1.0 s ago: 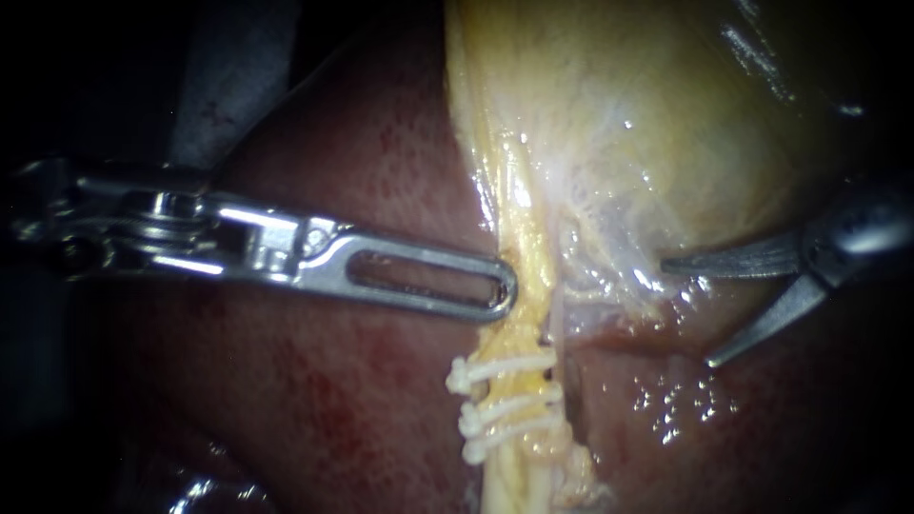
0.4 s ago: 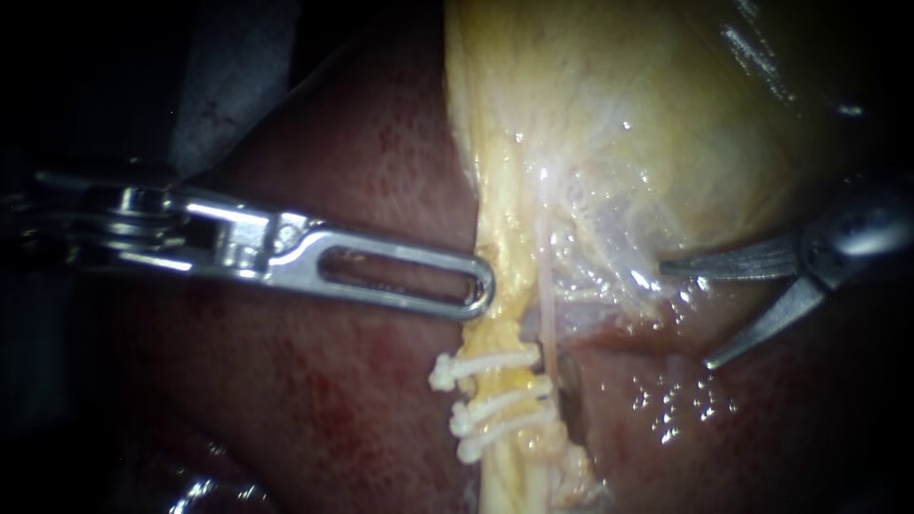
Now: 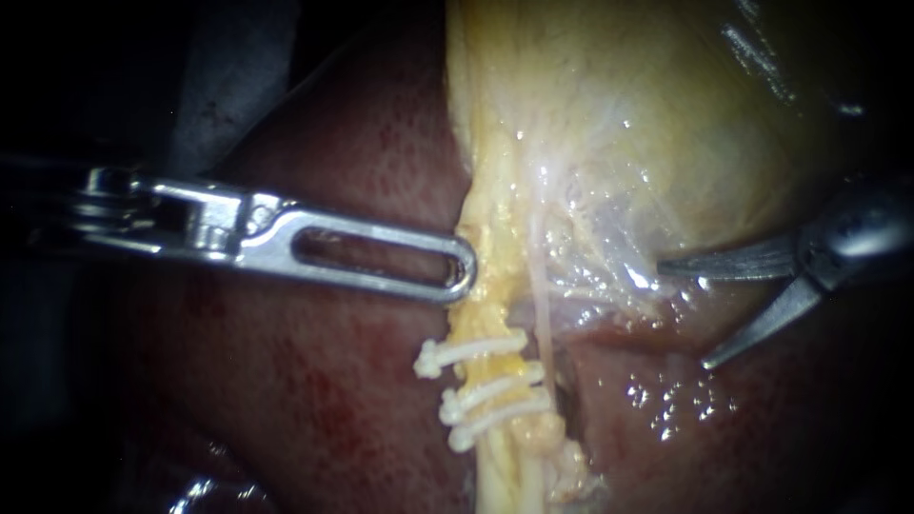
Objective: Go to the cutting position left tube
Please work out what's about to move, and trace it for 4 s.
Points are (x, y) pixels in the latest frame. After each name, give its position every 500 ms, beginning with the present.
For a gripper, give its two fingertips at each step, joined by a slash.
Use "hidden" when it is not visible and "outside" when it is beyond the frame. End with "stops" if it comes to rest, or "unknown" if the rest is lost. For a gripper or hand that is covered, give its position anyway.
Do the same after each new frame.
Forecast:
left gripper: (476, 268)/(466, 271) (456, 258)/(443, 261) (448, 256)/(436, 258) (453, 256)/(440, 258) (457, 256)/(444, 258) (462, 256)/(450, 259) (467, 258)/(455, 261) (471, 259)/(460, 262) (476, 260)/(465, 264)
right gripper: (657, 267)/(704, 367) (650, 268)/(697, 368) (627, 271)/(673, 373) (593, 281)/(629, 372) (559, 290)/(586, 371) (522, 305)/(545, 376) (502, 319)/(516, 382) (494, 331)/(493, 385) (486, 342)/(470, 388)

